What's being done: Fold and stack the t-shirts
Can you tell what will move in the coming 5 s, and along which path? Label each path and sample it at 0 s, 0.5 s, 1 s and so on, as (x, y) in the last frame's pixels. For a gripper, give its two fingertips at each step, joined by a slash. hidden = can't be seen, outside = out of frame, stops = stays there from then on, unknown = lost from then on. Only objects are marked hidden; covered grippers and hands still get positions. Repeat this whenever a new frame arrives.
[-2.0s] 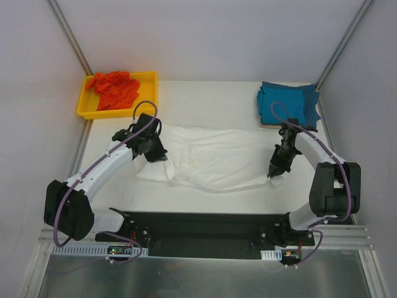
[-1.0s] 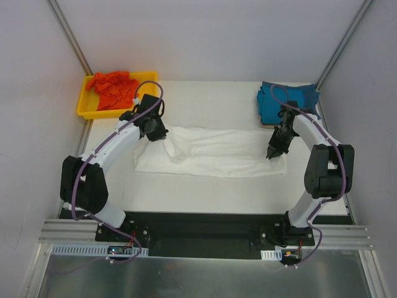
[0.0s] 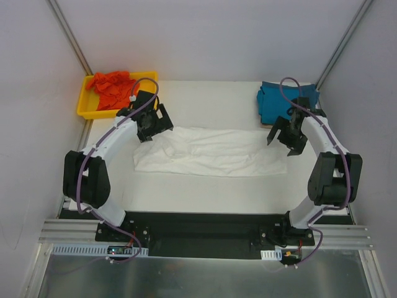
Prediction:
robot's left gripper: (152, 138)/(171, 129) (166, 154)/(182, 146) (175, 156)/(178, 154) (183, 145)/(183, 145) (188, 142)/(192, 142) (177, 136)/(196, 134) (162, 145)/(181, 140) (160, 152)/(177, 145) (158, 152)/(175, 144) (157, 152)/(175, 144) (160, 152)/(178, 144)
robot's right gripper: (269, 145)/(288, 154) (265, 149)/(284, 158) (267, 150)/(286, 158) (269, 150)/(288, 158) (270, 152)/(289, 160) (271, 152)/(291, 159) (270, 158)/(286, 163) (271, 160)/(278, 162) (285, 168)/(286, 169) (281, 167)/(301, 174) (264, 143)/(282, 150)

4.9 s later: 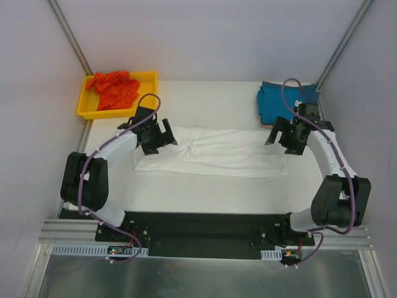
white t-shirt with black print: (212, 152) (218, 151) (229, 157) (231, 165) (230, 169) (228, 169) (228, 170) (226, 164) (221, 151) (218, 145) (218, 145)
robot's left gripper: (159, 151)/(177, 143) (167, 153)/(184, 145) (183, 139)/(198, 131) (204, 128)/(219, 121) (196, 134)/(212, 128) (164, 125)/(184, 121) (150, 153)/(169, 146) (147, 160)/(167, 152) (146, 161)/(166, 153) (150, 162)/(169, 154) (185, 177)/(203, 174)
robot's right gripper: (266, 144)/(285, 152) (245, 143)/(262, 149) (241, 167)/(257, 173) (220, 197)/(234, 197) (234, 189)/(251, 185) (234, 172)/(252, 167) (207, 154)/(225, 148) (200, 153)/(218, 150) (192, 130)/(209, 133) (196, 128)/(214, 128) (257, 141)/(276, 149)

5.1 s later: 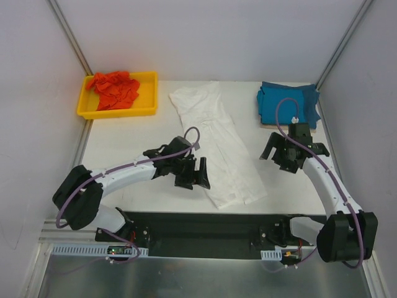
white t-shirt with black print: (218, 145) (218, 145) (218, 146) (212, 149) (205, 154) stops
robot's left gripper: (194, 187)/(210, 186) (215, 201)/(224, 201) (216, 204)/(216, 204) (194, 212)/(195, 211) (172, 209)/(173, 209) (178, 205)/(193, 206) (189, 210)/(195, 211) (190, 212)/(195, 213) (187, 211)/(188, 212) (190, 211)/(191, 211) (204, 206)/(205, 207)
robot's right gripper: (261, 158)/(280, 167) (266, 167)/(285, 177) (261, 178)/(279, 188) (243, 200)/(263, 202) (243, 201)/(263, 203) (242, 201)/(261, 202) (243, 201)/(263, 201) stops

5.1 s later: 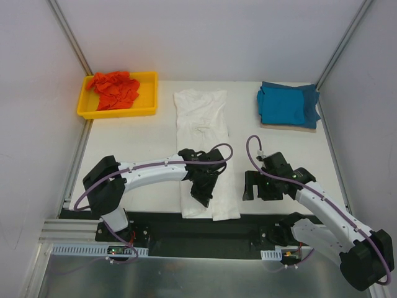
white t-shirt with black print: (205, 155) (207, 156) (207, 156) (207, 156) (207, 156) (207, 156) (207, 156) (204, 146) (203, 133) (203, 130) (203, 129)
robot's left gripper: (208, 206)/(208, 206) (214, 209)/(216, 209) (196, 205)/(216, 210) (172, 222)/(188, 218) (182, 218)/(188, 215) (188, 217)/(188, 217) (190, 214)/(190, 214) (193, 184)/(193, 183) (190, 145)/(190, 145) (184, 133)/(184, 132) (186, 130)/(188, 129)
robot's right gripper: (244, 199)/(263, 199) (244, 198)/(264, 198) (242, 198)/(261, 198) (236, 212)/(253, 214) (234, 214)/(250, 217) (235, 215)/(244, 217) (235, 216)/(235, 216) (230, 186)/(230, 186) (222, 144)/(222, 144) (220, 129)/(220, 129) (221, 125)/(222, 125)

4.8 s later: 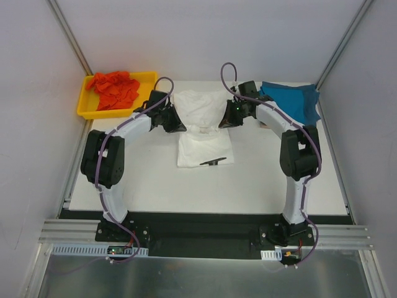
white t-shirt with black print: (203, 129) (203, 129) (203, 129) (203, 129) (203, 129) (203, 129) (202, 132) (206, 155) (208, 164) (208, 159) (208, 153)
robot's left gripper: (186, 129)/(186, 129) (178, 133)/(194, 124) (175, 154)/(192, 146) (168, 169)/(181, 163) (181, 165)/(181, 165) (181, 165)/(181, 165) (180, 167)/(180, 167) (181, 194)/(181, 194) (181, 198)/(182, 198) (179, 171)/(179, 170) (175, 143)/(175, 143)
robot's right gripper: (221, 127)/(221, 127) (217, 122)/(232, 127) (221, 146)/(237, 150) (227, 156)/(243, 162) (225, 158)/(241, 164) (226, 159)/(234, 163) (232, 164)/(232, 164) (235, 195)/(235, 195) (242, 203)/(242, 203) (244, 174)/(244, 174) (241, 144)/(241, 144)

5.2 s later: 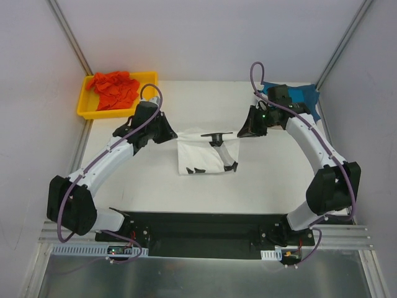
white t-shirt with black print: (208, 152) (208, 148) (208, 148) (208, 147) (209, 149) (210, 156) (213, 163) stops
robot's left gripper: (175, 135)/(176, 135) (180, 126)/(180, 126) (176, 129)/(191, 120) (183, 134)/(198, 128) (189, 152)/(203, 144) (182, 171)/(195, 162) (183, 150)/(198, 144) (190, 146)/(206, 138) (187, 146)/(202, 138) (166, 131)/(183, 126) (131, 152)/(151, 143)
robot's right gripper: (239, 136)/(239, 136) (238, 129)/(238, 129) (235, 126)/(243, 131) (223, 133)/(236, 138) (212, 148)/(223, 156) (216, 160)/(227, 167) (221, 153)/(236, 153) (219, 142)/(234, 146) (222, 141)/(237, 145) (253, 118)/(274, 123) (241, 154)/(260, 158)

